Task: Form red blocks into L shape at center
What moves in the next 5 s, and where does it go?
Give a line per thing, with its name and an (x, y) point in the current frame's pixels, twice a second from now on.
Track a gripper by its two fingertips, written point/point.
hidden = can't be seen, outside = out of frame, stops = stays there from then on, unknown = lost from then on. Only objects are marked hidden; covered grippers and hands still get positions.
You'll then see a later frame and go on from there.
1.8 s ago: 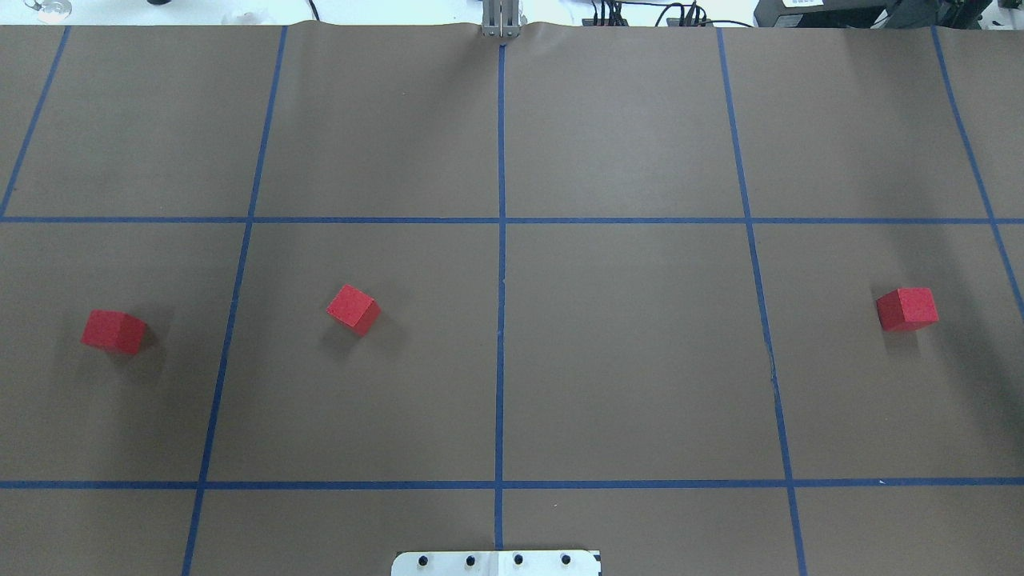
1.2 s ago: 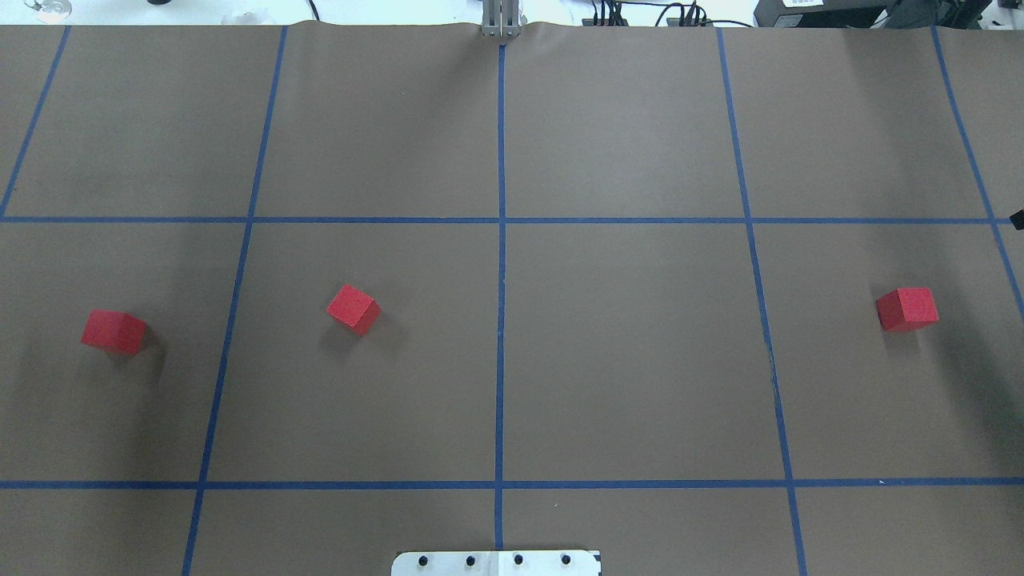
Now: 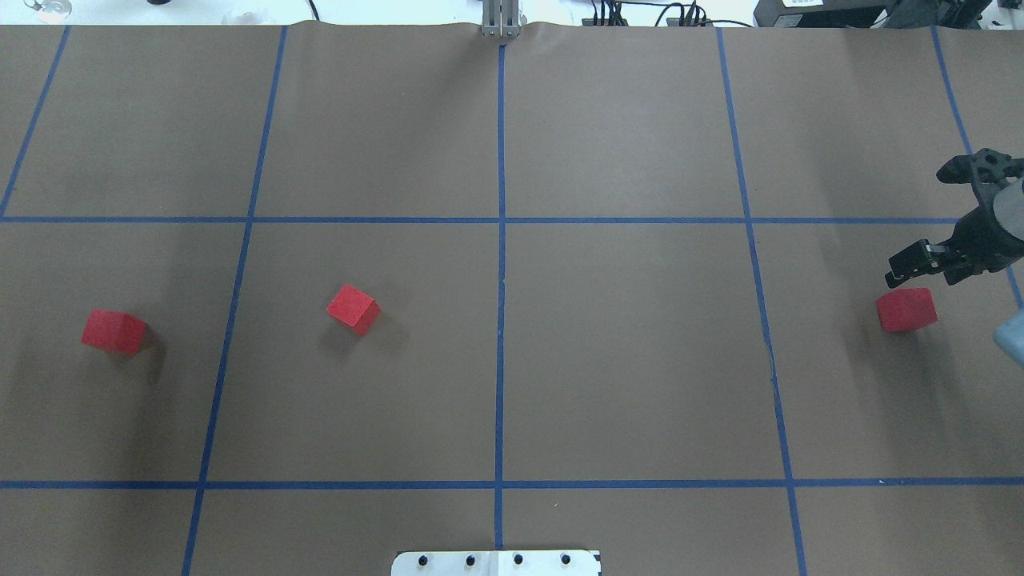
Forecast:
red block: (907, 309) (907, 309) (904, 310) (866, 291) (750, 270) (593, 274) (507, 289) (498, 303) stops
robot's right gripper: (891, 282)/(946, 279) (886, 291)/(942, 287) (884, 303)/(929, 299) (870, 290)/(901, 287) (733, 257)/(766, 259) (561, 260)/(594, 267) (490, 277)/(524, 285) (484, 293)/(517, 300) stops

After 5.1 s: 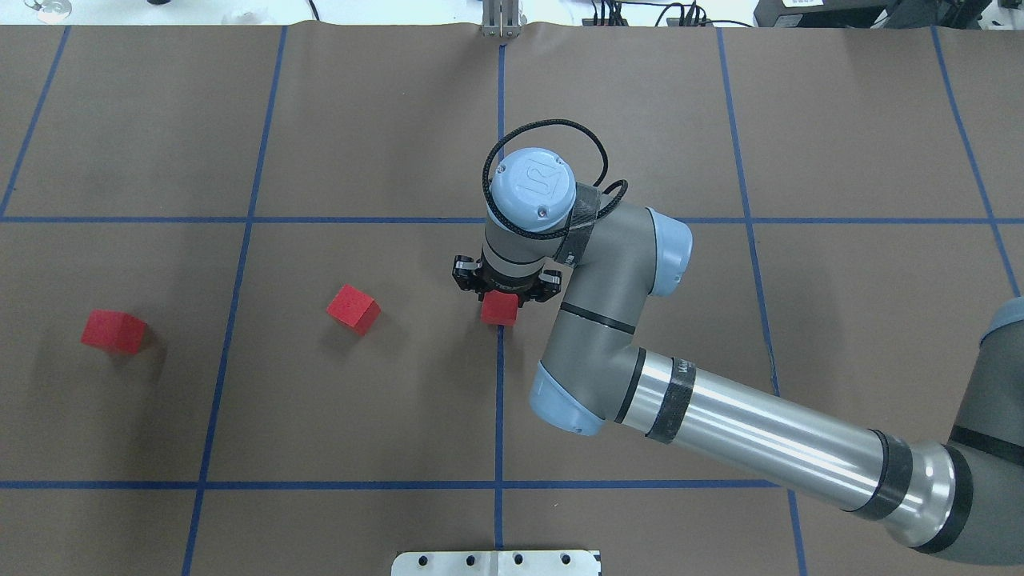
robot's left gripper: outside outside outside outside/(37, 192) (162, 233)/(214, 207) (267, 290)/(312, 247) (309, 325)/(352, 278) (330, 345)/(370, 297) (337, 339)/(376, 292) (333, 333)/(371, 287) (331, 326)/(364, 285)
robot's right gripper: (486, 296)/(520, 301) (490, 298)/(524, 303) (477, 288)/(535, 296) (557, 237)/(619, 247) (681, 223)/(741, 225) (715, 232)/(775, 233) (728, 241)/(788, 242) stops

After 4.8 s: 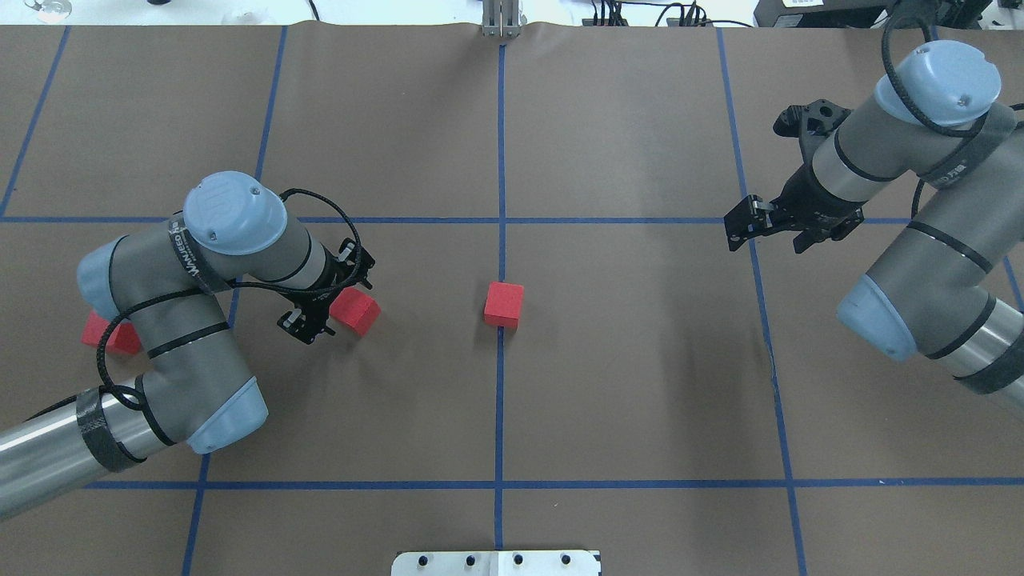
red block: (354, 309) (356, 304) (419, 273) (487, 239) (501, 246) (511, 256) (513, 266) (514, 272) (513, 274) (511, 273) (505, 270)
robot's left gripper: (331, 329)/(366, 287) (339, 314)/(361, 287) (390, 276)/(421, 259) (469, 232)/(503, 230) (490, 226)/(523, 228) (496, 249)/(528, 251) (496, 258)/(529, 261) (497, 264)/(529, 266) stops

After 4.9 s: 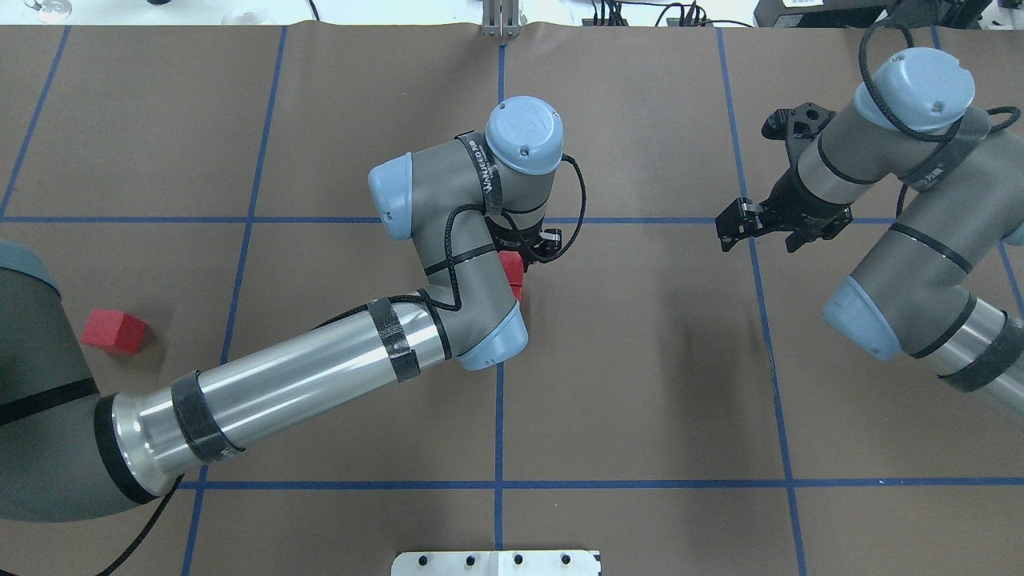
robot's left gripper: (490, 265)/(522, 267) (488, 264)/(520, 266) (485, 264)/(518, 266) (481, 265)/(513, 267) (482, 265)/(514, 267) (482, 266)/(514, 268) (482, 268)/(515, 269) (482, 269)/(514, 270) (473, 266)/(522, 269) (460, 243)/(519, 243) (293, 241)/(356, 245)

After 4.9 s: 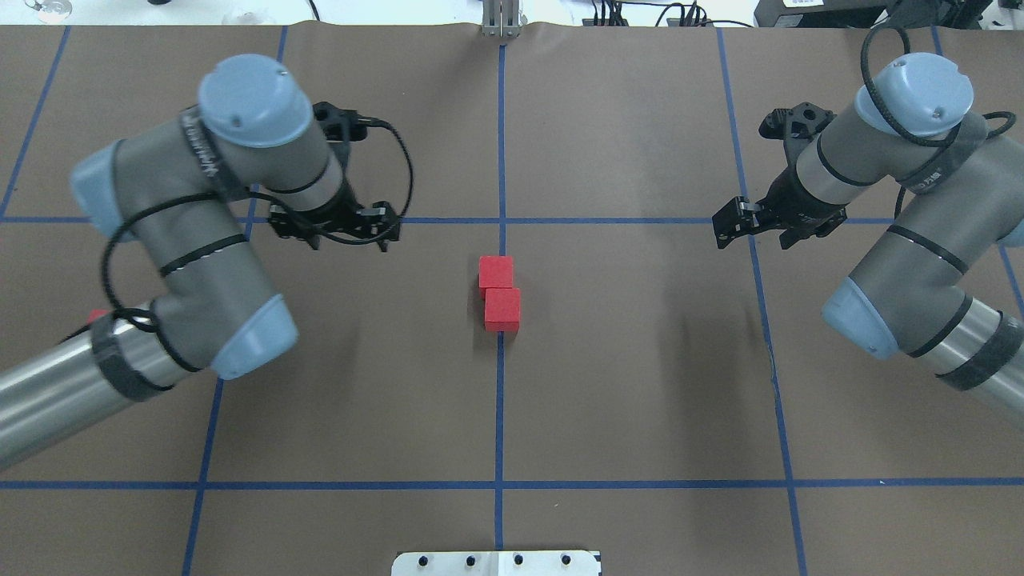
red block: (114, 331) (114, 331) (114, 331) (114, 331) (114, 331) (114, 331) (114, 331) (114, 331) (114, 331) (121, 330) (185, 295)
robot's left gripper: (324, 242)/(387, 245) (130, 256)/(191, 265) (75, 289)/(135, 298) (68, 300)/(128, 308) (70, 302)/(129, 310) (72, 303)/(130, 310) (79, 309)/(135, 316) (84, 312)/(135, 318) (92, 317)/(135, 322) (105, 318)/(138, 322) (168, 281)/(203, 277)

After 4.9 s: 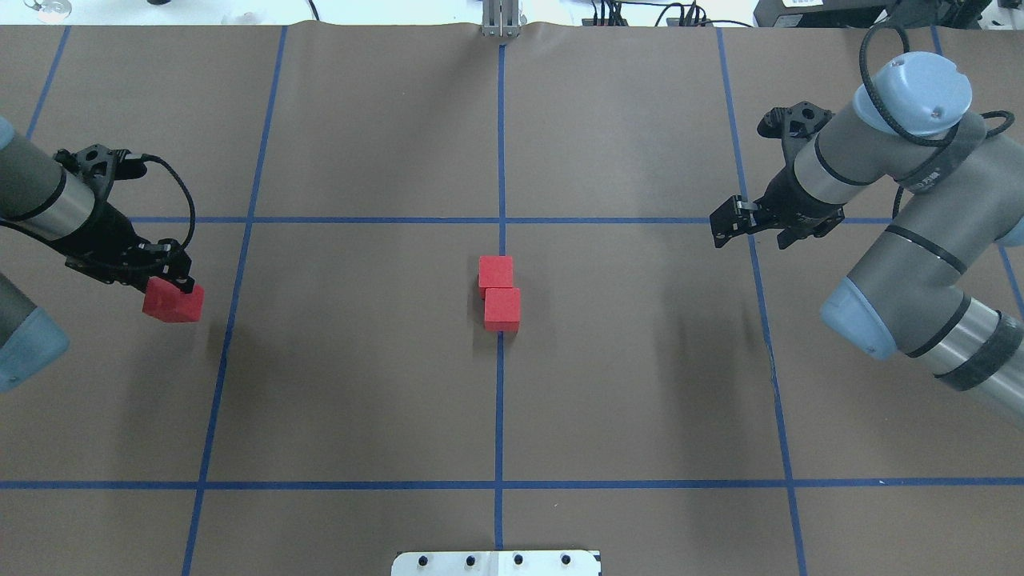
red block: (173, 299) (262, 271) (372, 273) (419, 280) (432, 274) (445, 268) (455, 264) stops
robot's left gripper: (157, 289)/(191, 287) (242, 271)/(272, 249) (357, 284)/(374, 255) (405, 292)/(413, 261) (437, 280)/(439, 249) (443, 278)/(443, 247) (446, 278)/(446, 247) (450, 278)/(450, 247) stops

